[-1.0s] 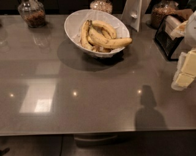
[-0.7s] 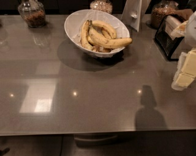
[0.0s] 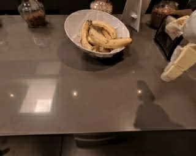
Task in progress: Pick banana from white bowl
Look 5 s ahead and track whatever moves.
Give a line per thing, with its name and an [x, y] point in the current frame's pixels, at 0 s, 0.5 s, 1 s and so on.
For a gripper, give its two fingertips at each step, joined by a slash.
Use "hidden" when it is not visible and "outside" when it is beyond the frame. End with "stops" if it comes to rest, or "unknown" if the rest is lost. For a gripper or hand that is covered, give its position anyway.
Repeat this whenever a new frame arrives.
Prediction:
spotted yellow banana: [107, 41] [107, 41] [107, 41] [107, 41] [107, 41] [107, 41] [107, 41] [107, 41] [107, 41] [110, 40] [112, 39]
robot gripper: [165, 79]/[167, 28] [147, 68]/[151, 20] [128, 56]/[136, 13] [112, 48]/[120, 11] [106, 46]/[112, 18] [103, 47]/[108, 24] [102, 50]/[106, 30] [102, 51]/[106, 33] [104, 50]/[107, 37] [107, 49]/[110, 36] [110, 48]/[112, 35]

